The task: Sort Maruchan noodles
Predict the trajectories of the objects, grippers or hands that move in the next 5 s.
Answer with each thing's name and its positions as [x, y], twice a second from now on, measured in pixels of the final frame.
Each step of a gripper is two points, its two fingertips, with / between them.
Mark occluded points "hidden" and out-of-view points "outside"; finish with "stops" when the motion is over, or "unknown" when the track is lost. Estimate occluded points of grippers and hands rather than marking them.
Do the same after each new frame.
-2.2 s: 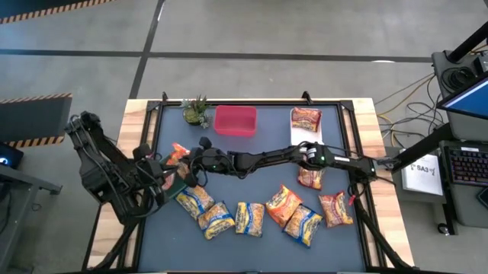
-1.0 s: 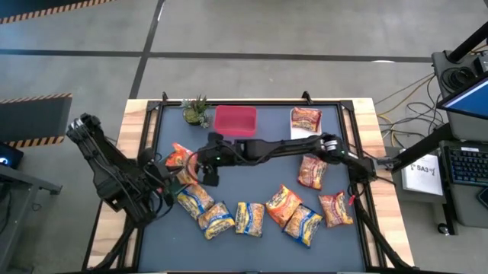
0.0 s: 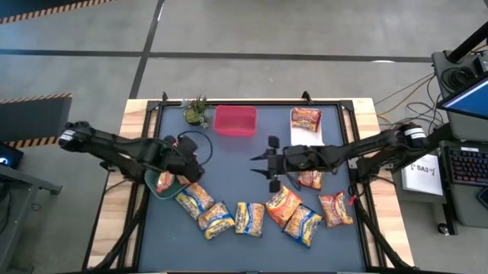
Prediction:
red noodle packet: [311, 172] [311, 172] [311, 172] [311, 172] [311, 172] [311, 172] [311, 172] [311, 172] [310, 173] [304, 173] [286, 174]
robot's left gripper: [196, 156]/[196, 156] [183, 158]/[183, 158] [172, 160]/[172, 160] [173, 157]/[173, 157] [193, 155]/[193, 155] [224, 185]/[224, 185] [225, 174]/[225, 174] [228, 173]/[228, 173] [230, 173]/[230, 173] [242, 174]/[242, 174] [253, 172]/[253, 172]
robot's right gripper: [251, 168]/[251, 160] [255, 165]/[255, 156] [255, 164]/[255, 156] [255, 164]/[255, 156] [258, 168]/[259, 161] [273, 184]/[274, 180] [303, 207]/[303, 206] [316, 175]/[316, 175] [304, 175]/[304, 175] [311, 171]/[311, 171] [274, 171]/[274, 171]

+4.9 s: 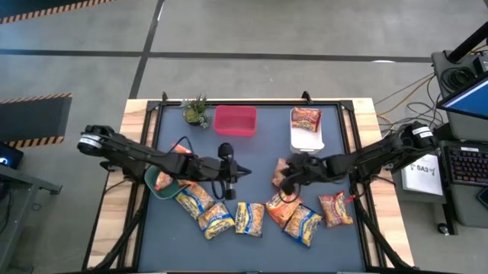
red noodle packet: [286, 174] [285, 174] [285, 174] [280, 174] [272, 174] [273, 174] [273, 174] [272, 174] [270, 173] stops
robot's left gripper: [251, 171]/[251, 171] [263, 176]/[263, 176] [266, 174]/[266, 174] [266, 173]/[266, 173] [265, 178]/[265, 178] [265, 180]/[265, 180] [264, 178]/[264, 178] stops
robot's right gripper: [280, 172]/[280, 172] [284, 181]/[284, 181] [302, 177]/[302, 177] [283, 176]/[283, 176] [287, 172]/[287, 172] [285, 174]/[291, 170] [283, 175]/[291, 169] [284, 171]/[291, 167] [276, 173]/[284, 169] [274, 172]/[281, 167] [275, 171]/[282, 165]

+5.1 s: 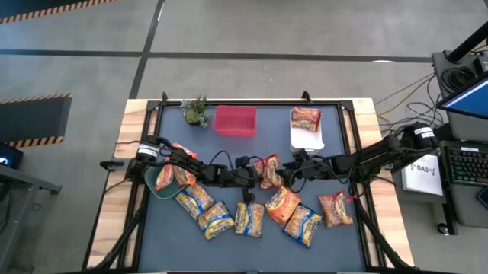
red noodle packet: [268, 171] [267, 171] [266, 170] [271, 163] [292, 135] [302, 118] [304, 121] [306, 126] stops
robot's left gripper: [261, 179]/[261, 179] [261, 178]/[261, 178] [261, 179]/[261, 179] [258, 172]/[258, 172] [239, 165]/[239, 165] [226, 162]/[226, 162] stops
robot's right gripper: [275, 171]/[282, 166] [268, 175]/[274, 169] [268, 175]/[271, 172] [271, 167]/[273, 164] [296, 143]/[299, 138] [307, 124]/[309, 119] [307, 123]/[308, 118] [305, 128]/[305, 123] [303, 128]/[304, 121] [302, 118]/[303, 109] [286, 132]/[287, 126]

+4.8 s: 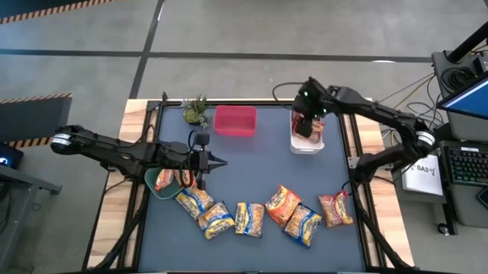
orange noodle packet: [283, 205] [283, 205] [283, 205] [282, 205] [278, 201] [268, 190] [263, 185] [258, 185] [250, 184] [242, 183] [242, 183]
blue noodle packet: [303, 225] [303, 225] [303, 225] [302, 225] [297, 218] [291, 195] [290, 182] stops
robot's left gripper: [227, 163]/[227, 163] [228, 162]/[228, 162] [238, 165]/[238, 165] [240, 165]/[240, 165] [240, 165]/[240, 165] [243, 167]/[243, 167] [256, 172]/[256, 172] [270, 178]/[270, 178] [256, 181]/[256, 181] [259, 178]/[259, 178] [281, 185]/[281, 185]
robot's right gripper: [295, 121]/[298, 114] [281, 161]/[281, 155] [282, 196]/[281, 191] [305, 216]/[304, 211] [306, 222]/[305, 217] [285, 184]/[286, 179] [302, 180]/[305, 176] [306, 179]/[309, 175] [304, 178]/[307, 175] [301, 181]/[306, 176] [299, 182]/[305, 176]

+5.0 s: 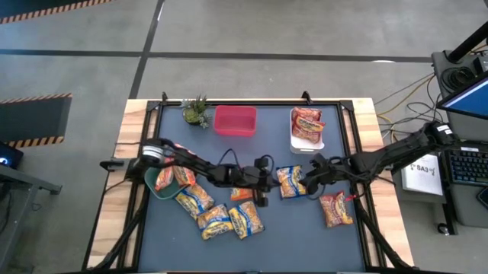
blue noodle packet: [291, 182] [292, 182] [291, 182] [291, 181] [290, 181] [289, 180] [286, 179] [283, 178] [279, 177] stops
robot's left gripper: [281, 185]/[281, 185] [285, 187]/[285, 187] [282, 186]/[282, 186] [280, 186]/[280, 186] [280, 186]/[280, 186] [280, 186]/[280, 186] [281, 186]/[281, 186] [280, 180]/[280, 180] [269, 173]/[269, 173] [269, 172]/[269, 179] [270, 172]/[271, 183]
robot's right gripper: [299, 182]/[305, 176] [301, 181]/[307, 176] [300, 179]/[306, 175] [295, 180]/[301, 176] [291, 181]/[297, 176] [290, 181]/[294, 177] [290, 178]/[291, 177] [289, 175]/[289, 175] [283, 175]/[283, 175] [279, 178]/[279, 178] [278, 179]/[278, 179]

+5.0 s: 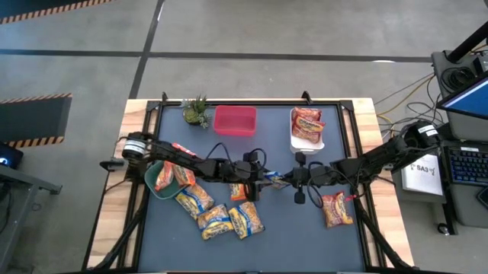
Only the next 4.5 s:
blue noodle packet: [278, 180] [276, 178] [273, 172] [239, 123] [226, 105] [224, 107] [224, 110] stops
robot's left gripper: [270, 172]/[271, 183] [271, 176]/[271, 180] [268, 169]/[268, 174] [232, 124]/[235, 128] [215, 102]/[218, 105] [217, 104]/[220, 107] [219, 102]/[223, 104] [219, 104]/[222, 106] [220, 108]/[224, 110] [221, 109]/[225, 113]
robot's right gripper: [278, 179]/[278, 179] [278, 180]/[278, 177] [280, 177]/[280, 167] [294, 145]/[296, 135] [290, 142]/[293, 134] stops

